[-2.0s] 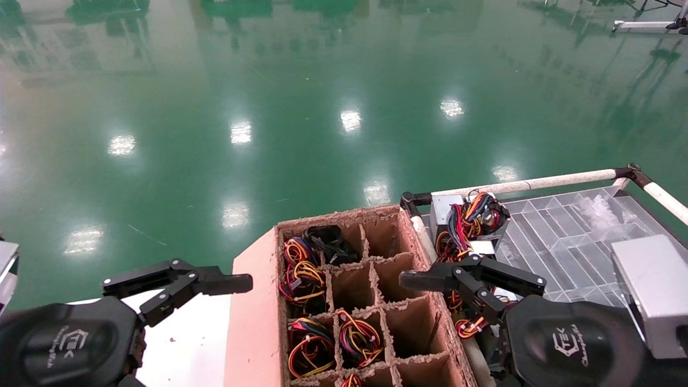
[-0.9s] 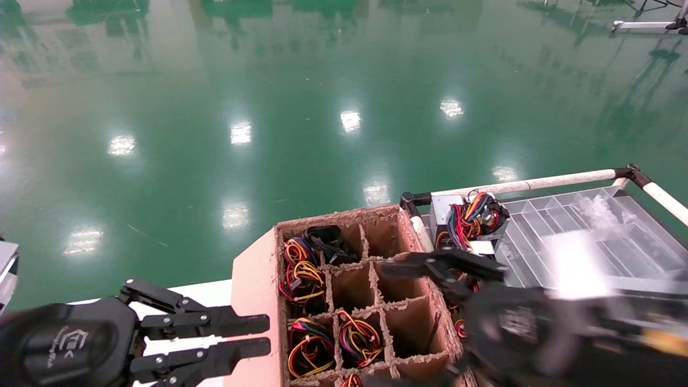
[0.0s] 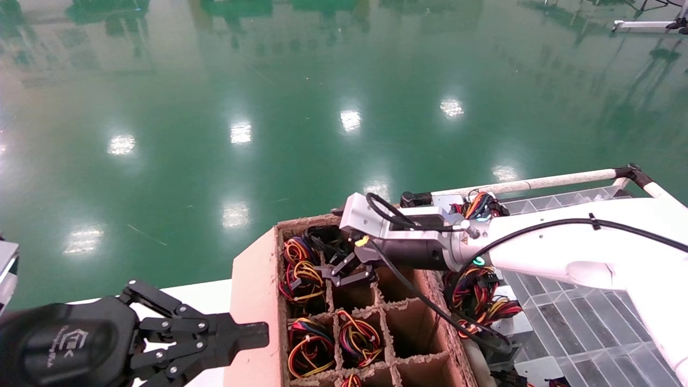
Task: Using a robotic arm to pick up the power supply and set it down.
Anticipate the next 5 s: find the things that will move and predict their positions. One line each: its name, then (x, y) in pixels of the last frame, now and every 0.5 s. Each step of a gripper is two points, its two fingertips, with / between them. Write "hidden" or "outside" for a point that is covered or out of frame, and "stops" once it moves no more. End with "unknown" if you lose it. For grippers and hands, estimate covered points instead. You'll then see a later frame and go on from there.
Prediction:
grey power supply with black cables: (340, 264) (340, 264) (340, 264) (340, 264) (343, 259) (352, 223) (417, 180) (531, 176) (545, 214) (521, 232) (506, 240)
robot's left gripper: (267, 335)/(267, 329) (267, 336)/(267, 329) (266, 348)/(266, 317) (258, 377)/(258, 297) outside/(249, 283) outside/(246, 280) stops
robot's right gripper: (322, 273)/(332, 229) (322, 268)/(331, 227) (326, 259)/(334, 227) (329, 253)/(333, 238) (335, 233)/(337, 229) (352, 176)/(354, 173) (441, 100)/(444, 96) (552, 96)/(556, 92) (569, 140)/(572, 137) (531, 167)/(534, 164) (511, 179)/(514, 176)

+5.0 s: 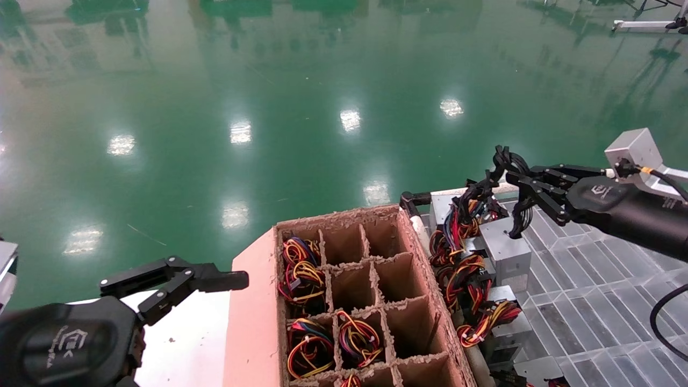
grey power supply with black cables: (506, 240) (509, 238) (514, 241) (518, 251) (517, 248) stops
robot's right gripper: (511, 179)/(514, 176) (524, 176)/(527, 174) (542, 185)/(545, 183) (545, 202)/(548, 200) (537, 198)/(540, 197) (531, 204)/(534, 203) (520, 193)/(530, 189) (510, 176)/(531, 164) (495, 183)/(521, 157) (468, 215)/(489, 174) (433, 289)/(444, 225)

